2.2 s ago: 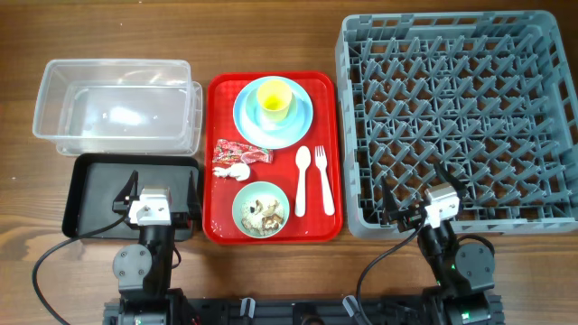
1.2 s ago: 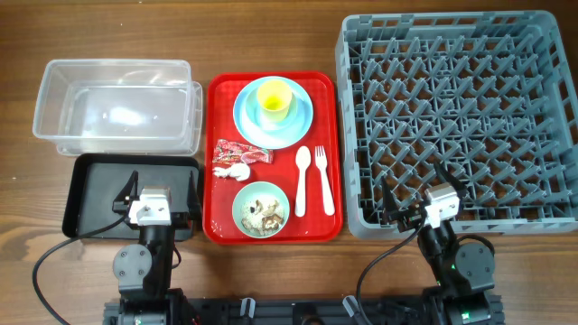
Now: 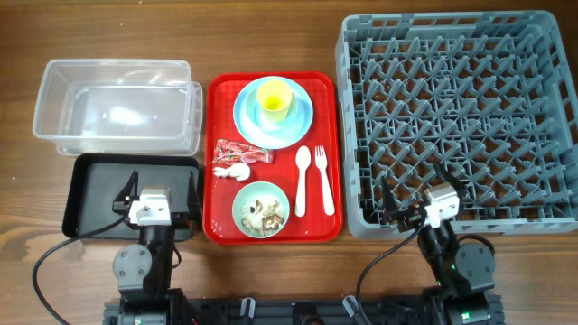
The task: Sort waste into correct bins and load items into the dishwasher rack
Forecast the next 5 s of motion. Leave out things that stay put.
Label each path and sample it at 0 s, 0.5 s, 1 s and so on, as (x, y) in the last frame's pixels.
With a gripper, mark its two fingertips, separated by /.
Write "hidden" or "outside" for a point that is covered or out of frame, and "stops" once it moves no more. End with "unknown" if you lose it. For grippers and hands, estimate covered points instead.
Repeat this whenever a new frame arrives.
robot's left gripper: (137, 172)/(189, 173) (137, 172)/(189, 173) (137, 172)/(188, 173) (156, 168)/(204, 175) (173, 128)/(217, 137) (204, 130)/(236, 129) (194, 158)/(233, 148) (196, 151)/(237, 141) (196, 151)/(237, 140) (198, 169)/(230, 156) (218, 179)/(238, 170)

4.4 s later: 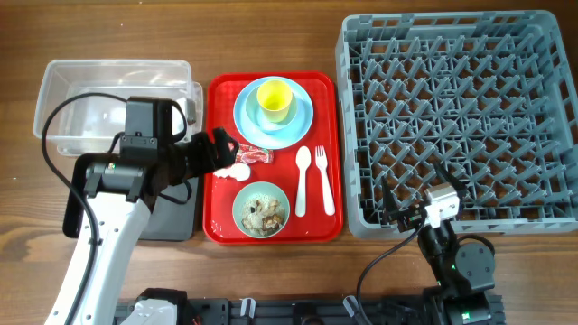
crumpled white napkin: (233, 172) hidden hidden hidden hidden hidden hidden hidden (126, 125) stops
robot's left gripper: (198, 158)/(236, 146) (217, 182)/(235, 174) (224, 175)/(243, 165) (238, 173)/(238, 172) (221, 130)/(221, 130) (144, 108)/(144, 108) (124, 118)/(148, 91) (179, 117)/(183, 113) (242, 146)/(257, 139) (243, 162)/(260, 153) (248, 162)/(248, 162)

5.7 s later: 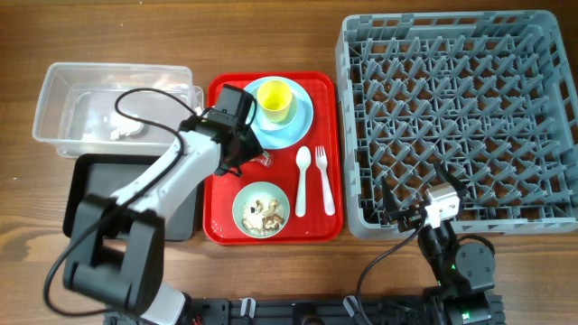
red candy wrapper: (244, 154) (244, 154) (243, 158) (206, 118) (186, 109) (172, 110) (158, 111) stops
robot's left gripper: (228, 160)/(252, 148) (230, 162)/(258, 148) (245, 162)/(245, 162) (215, 124)/(215, 124) (129, 111)/(129, 111) (117, 119)/(137, 92) (184, 133)/(202, 120) (251, 159)/(274, 155) (263, 170)/(287, 167) (261, 164)/(287, 160) (254, 182)/(274, 179)

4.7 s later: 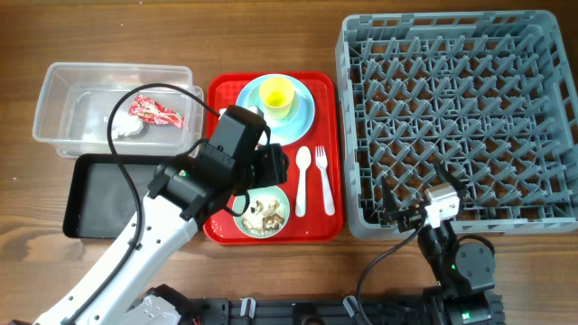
light green bowl: (261, 209) (261, 209) (261, 209) (261, 209) (261, 209) (261, 208) (251, 202) (208, 194) (165, 186) (142, 181) (124, 176)
rice and food scraps: (263, 217) (263, 217) (263, 217) hidden hidden hidden hidden hidden (159, 190) (145, 196) (128, 204)
robot's left gripper: (260, 164)/(286, 161) (257, 197)/(265, 197) (233, 201)/(250, 199) (275, 211)/(285, 212) (285, 207)/(296, 209) (284, 203)/(293, 204) (286, 205)/(286, 205) (266, 185)/(266, 185) (187, 163)/(187, 163) (142, 158)/(142, 158) (112, 153)/(112, 153)

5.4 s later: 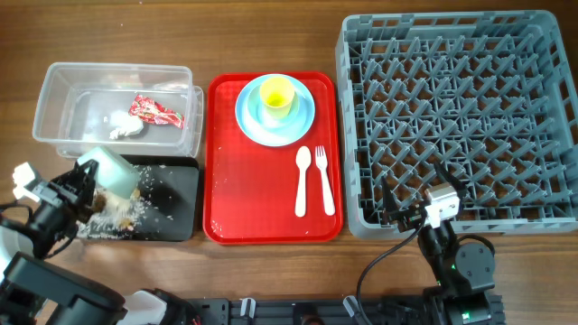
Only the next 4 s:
light green bowl: (110, 172) (112, 175) (113, 174) (132, 166) (157, 155) (198, 161) (230, 179) hidden (243, 190)
robot's left gripper: (95, 164)/(95, 163) (96, 168)/(96, 168) (95, 167)/(95, 167) (122, 155)/(122, 155) (151, 144)/(151, 144) (216, 149)/(216, 149) (255, 170)/(255, 170) (266, 187)/(266, 187) (248, 182)/(283, 181)

